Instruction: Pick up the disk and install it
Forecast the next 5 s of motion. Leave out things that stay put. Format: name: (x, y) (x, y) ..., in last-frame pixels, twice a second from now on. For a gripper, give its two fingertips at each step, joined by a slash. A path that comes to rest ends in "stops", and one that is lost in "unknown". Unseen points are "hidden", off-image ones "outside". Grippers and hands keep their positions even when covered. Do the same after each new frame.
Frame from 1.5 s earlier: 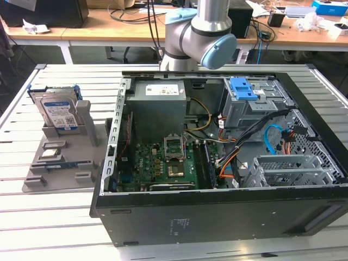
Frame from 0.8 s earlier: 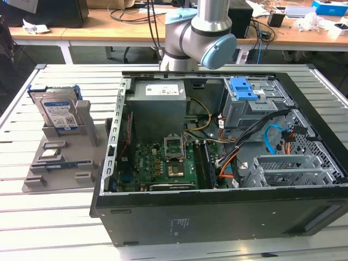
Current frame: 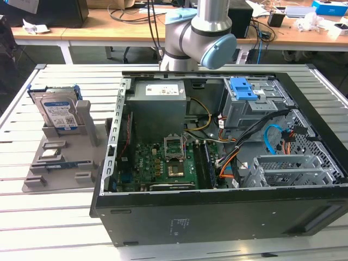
gripper: (15, 75)/(4, 91) (20, 72)/(10, 86) (23, 69)/(13, 84) (26, 67)/(17, 81) (29, 65)/(20, 78) (31, 63)/(22, 77) (33, 62)/(25, 75) (36, 61)/(27, 74) (41, 68)/(34, 80) (42, 72)/(36, 84) (44, 76)/(39, 89)

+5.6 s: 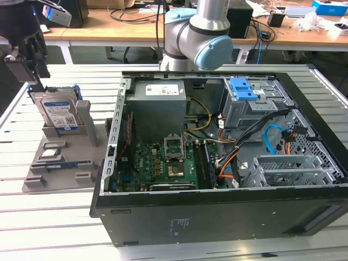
gripper: (45, 78)/(40, 91) (46, 80)/(41, 93) (47, 82)/(42, 95) (48, 83)/(42, 96) (48, 85)/(43, 98) (49, 86)/(44, 99) (50, 89)/(45, 102) (51, 92)/(46, 105) (52, 94)/(47, 107) stops

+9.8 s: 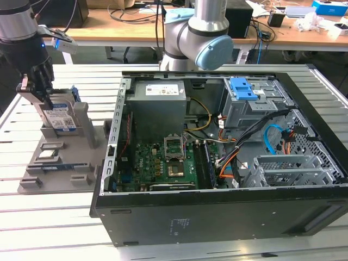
hard disk in blue caddy: (57, 111) (57, 111) (56, 110) (56, 109) (55, 107) (54, 104) (53, 102) (53, 99) (52, 96) (50, 92) (49, 89)
gripper: (51, 101)/(48, 109) (51, 101)/(48, 109) (51, 101)/(48, 109) (51, 101)/(48, 108) (49, 97)/(46, 104) (48, 94)/(45, 101) (47, 91)/(43, 98) (46, 89)/(42, 96) (44, 85)/(40, 92) (43, 81)/(39, 89) (41, 78)/(37, 85)

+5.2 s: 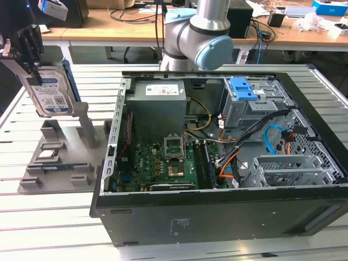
hard disk in blue caddy: (48, 88) (47, 83) (46, 79) (45, 76) (42, 70) (40, 64) (38, 59) (36, 53) (34, 47) (32, 41) (30, 35)
gripper: (40, 76)/(36, 83) (38, 71)/(34, 78) (36, 67)/(32, 74) (35, 63)/(30, 70) (32, 57)/(27, 64) (29, 52)/(24, 58) (27, 47)/(22, 53) (24, 40)/(19, 47) (20, 32)/(15, 39) (18, 26)/(12, 33) (15, 20)/(9, 26)

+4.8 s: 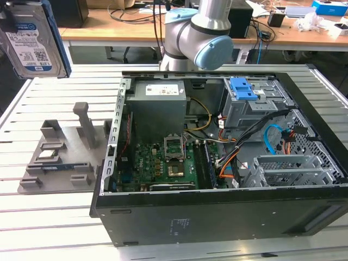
hard disk in blue caddy: (31, 38) (28, 31) (26, 25) (24, 20) (22, 15) (20, 11) (19, 7) (17, 5) (16, 3) (26, 3) (35, 3)
gripper: (16, 23)/(10, 29) (13, 16)/(7, 22) (11, 11)/(4, 16) (7, 4)/(0, 9) outside outside outside outside outside outside outside

